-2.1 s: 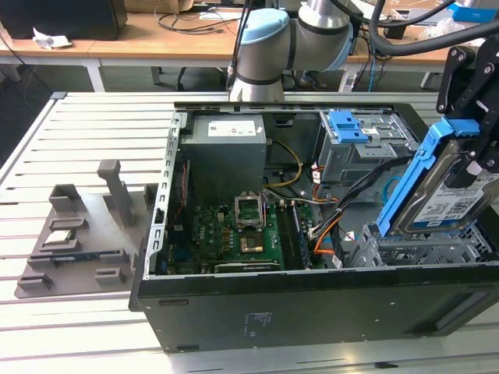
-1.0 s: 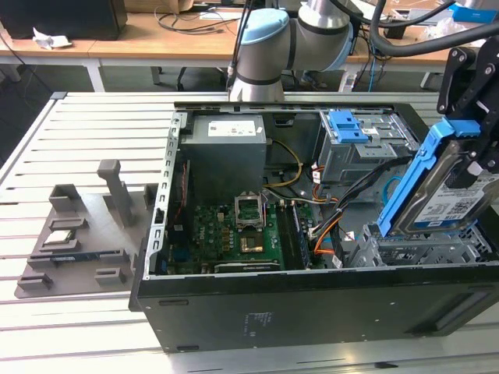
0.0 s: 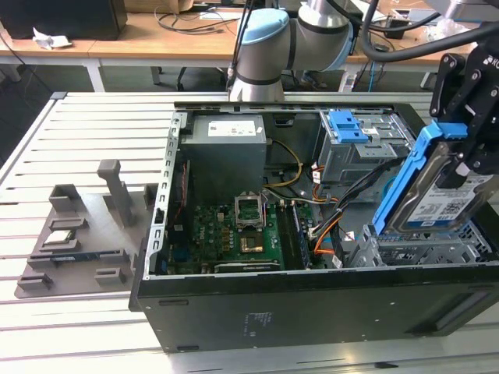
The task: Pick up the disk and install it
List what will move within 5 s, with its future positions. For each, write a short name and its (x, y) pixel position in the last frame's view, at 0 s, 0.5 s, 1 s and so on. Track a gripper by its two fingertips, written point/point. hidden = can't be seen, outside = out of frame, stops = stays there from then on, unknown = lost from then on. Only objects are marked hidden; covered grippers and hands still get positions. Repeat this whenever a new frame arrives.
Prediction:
hard disk in blue caddy: (437, 185) (431, 194) (425, 202) (417, 217) (410, 232) (404, 245) stops
gripper: (432, 164)/(443, 183) (430, 166)/(441, 184) (420, 180)/(431, 198) (415, 188)/(425, 206) (414, 185)/(427, 208) (418, 194)/(421, 200) (420, 197)/(420, 197) (419, 197)/(420, 197) (419, 197)/(420, 197) (416, 191)/(423, 204) (418, 187)/(428, 205)

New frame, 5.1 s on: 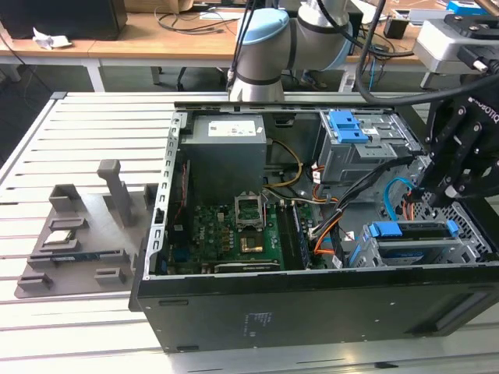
gripper: (422, 186)/(432, 203) (432, 177)/(442, 193) (427, 175)/(437, 191) (423, 170)/(432, 185) (420, 174)/(428, 188) (418, 176)/(427, 190) (419, 177)/(426, 190) (421, 182)/(423, 185) (423, 186)/(425, 190) (428, 198)/(430, 202) (432, 210)/(435, 214)

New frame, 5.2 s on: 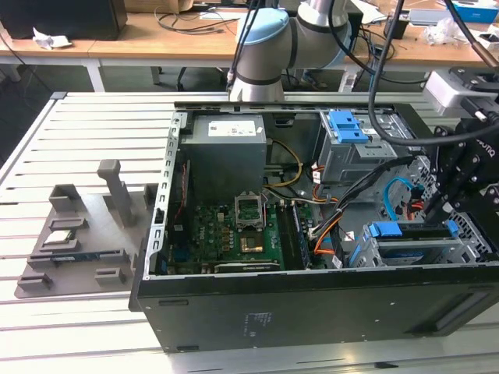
gripper: (431, 213)/(433, 217) (428, 215)/(431, 219) (426, 216)/(429, 220) (426, 217)/(428, 221) (425, 218)/(427, 222) (424, 214)/(429, 223) (431, 208)/(432, 208) (437, 198)/(437, 199) (440, 194)/(441, 194) stops

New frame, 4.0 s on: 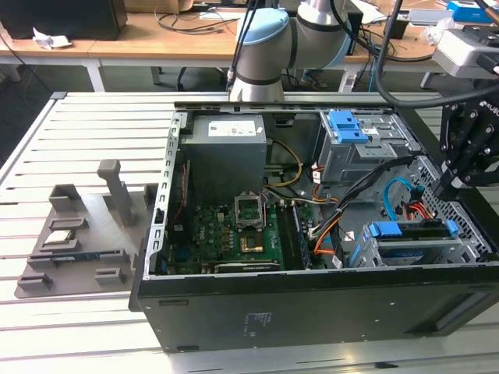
blue SATA data cable: (396, 193) (396, 193) (396, 193) (396, 193) (396, 193) (396, 194) (396, 196) (397, 198) (398, 199) (399, 201) (400, 203)
gripper: (440, 194)/(441, 194) (441, 193)/(441, 194) (441, 193)/(441, 193) (437, 187)/(445, 199) (418, 179)/(425, 191) (415, 187)/(422, 199) (414, 189)/(422, 201) (417, 193)/(419, 197) (419, 198)/(421, 202) (418, 208)/(420, 211) (417, 213)/(419, 217)

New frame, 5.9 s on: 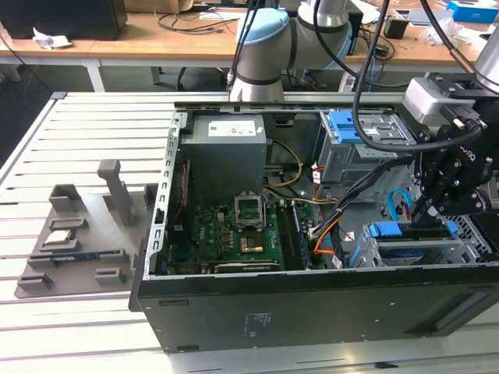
gripper: (417, 217)/(419, 221) (416, 218)/(418, 222) (418, 218)/(420, 222) (418, 218)/(420, 222) (415, 218)/(417, 222) (415, 219)/(417, 223) (417, 219)/(420, 223) (417, 220)/(419, 224) (417, 220)/(419, 224) (419, 211)/(424, 220) (425, 205)/(425, 206)

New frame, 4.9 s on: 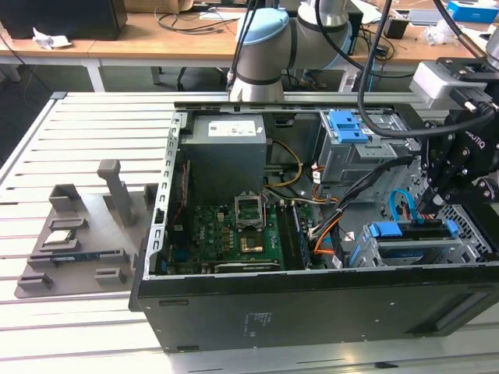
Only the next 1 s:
gripper: (424, 207)/(425, 207) (430, 197)/(430, 198) (431, 196)/(431, 196)

